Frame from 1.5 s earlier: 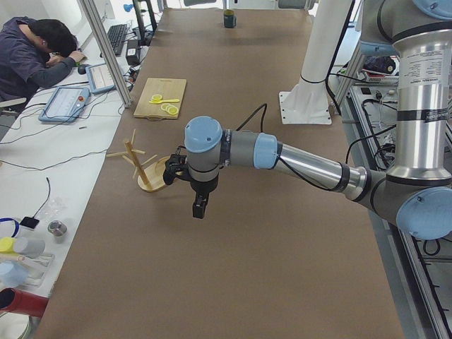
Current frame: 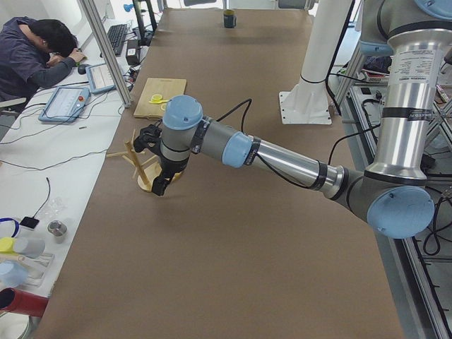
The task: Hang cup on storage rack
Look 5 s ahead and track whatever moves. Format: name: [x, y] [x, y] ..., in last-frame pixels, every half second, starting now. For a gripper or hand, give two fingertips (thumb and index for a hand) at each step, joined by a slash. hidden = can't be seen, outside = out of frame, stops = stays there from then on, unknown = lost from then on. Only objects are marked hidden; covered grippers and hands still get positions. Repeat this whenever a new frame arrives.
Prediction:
dark teal mug with yellow interior: [230, 19] [230, 19] [230, 19] [230, 19] [230, 19] [229, 19] [228, 19] [228, 18] [224, 17] [218, 17] [213, 21]
robot's right gripper: outside [231, 2]/outside [228, 8]/[226, 2] [229, 9]/[226, 3] [228, 11]/[225, 6] [228, 14]/[225, 9] [228, 14]/[226, 11] [226, 13]/[225, 13] [222, 11]/[222, 10] [218, 7]/[218, 7] [213, 7]/[213, 7]

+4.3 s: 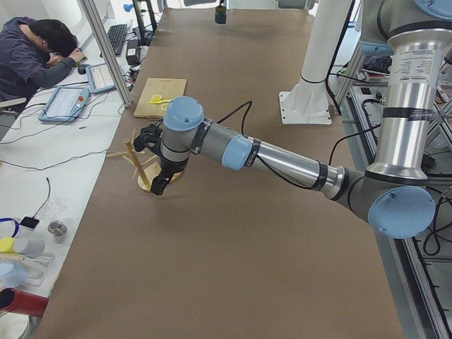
dark teal mug with yellow interior: [220, 15] [215, 19] [210, 23] [208, 33] [209, 49] [217, 69] [216, 87] [214, 95] stops
robot's right gripper: [220, 9]/[220, 8] [215, 6]/[215, 6] [211, 12]/[211, 12] [211, 24]/[212, 24] [212, 40]/[213, 40] [222, 62]/[222, 62] [224, 81]/[225, 80] [220, 92]/[221, 92] [221, 93]/[222, 93] [213, 87]/[224, 85] [204, 67]/[216, 63]

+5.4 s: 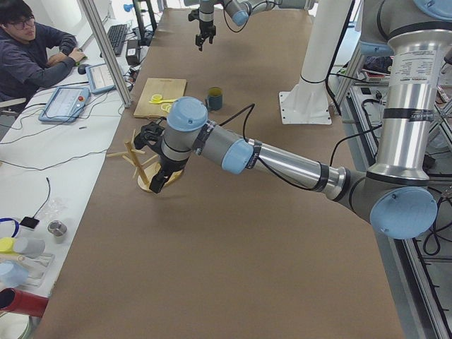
human hand on the left: [61, 53]/[66, 57] [55, 58]/[59, 61] stops
robot's left gripper: [158, 190]/[174, 170] [164, 166]/[181, 149] [181, 146]/[197, 131] [191, 140]/[206, 126] [195, 128]/[208, 117] [200, 120]/[212, 110] [202, 114]/[214, 105] [202, 111]/[210, 106] [200, 110]/[208, 105] [201, 109]/[209, 105] [204, 108]/[212, 103]
robot's right gripper: [201, 53]/[210, 46] [204, 32]/[209, 24] [213, 18]/[216, 10] [225, 7]/[226, 1] [231, 7]/[232, 1] stops

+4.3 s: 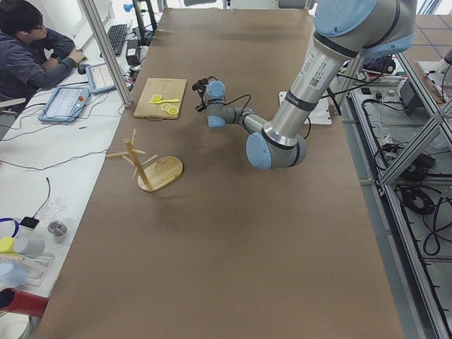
dark teal mug with yellow interior: hidden hidden hidden hidden hidden hidden [209, 90] [199, 86] [188, 82] [171, 82] [155, 82]
robot's left gripper: [201, 110]/[208, 105] [203, 109]/[210, 104] [205, 108]/[212, 103] [208, 106]/[210, 105] [209, 106]/[210, 105] [208, 105]/[209, 104] [206, 103]/[206, 102] [202, 103]/[202, 102] [196, 93]/[196, 92] [179, 84]/[179, 84] [163, 85]/[162, 84]

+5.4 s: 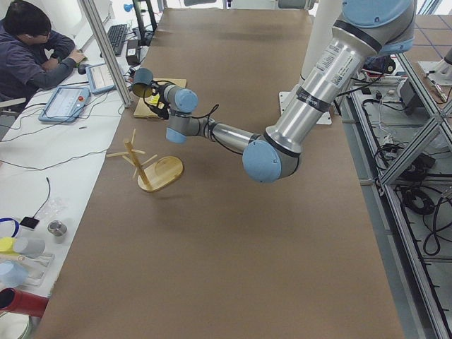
dark teal mug with yellow interior: [143, 83] [146, 92] [148, 101] [145, 109] [142, 117] [141, 123] [139, 127] [140, 130] [140, 133] stops
robot's left gripper: [157, 88]/[157, 88] [161, 96]/[160, 96] [164, 107]/[163, 107] [165, 113]/[164, 113] [158, 120]/[157, 119] [154, 125]/[153, 125] [154, 129]/[153, 129] [154, 132]/[153, 132] [154, 136]/[154, 136] [155, 136]/[154, 136] [161, 138]/[149, 134]

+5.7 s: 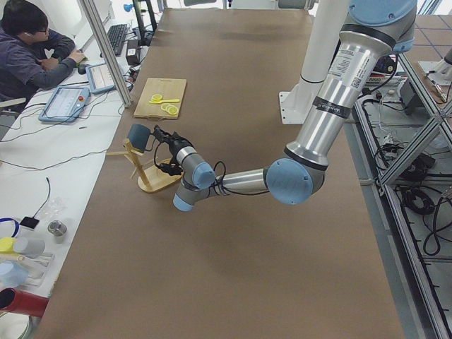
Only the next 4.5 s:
human hand on the left: [54, 59]/[58, 61] [54, 59]/[58, 61] [54, 59]/[58, 61] [50, 58]/[53, 61] [35, 57]/[34, 61] [21, 54]/[18, 61] [12, 47]/[12, 56] [24, 32]/[19, 36] [22, 32]/[18, 40] [21, 33]/[17, 44]
robot's left gripper: [173, 133]/[157, 126] [179, 118]/[163, 108] [183, 120]/[177, 101] [178, 138]/[186, 117] [163, 156]/[177, 137] [146, 178]/[165, 162] [135, 208]/[156, 193] [135, 237]/[155, 218] [150, 254]/[167, 233] [161, 261]/[177, 239]

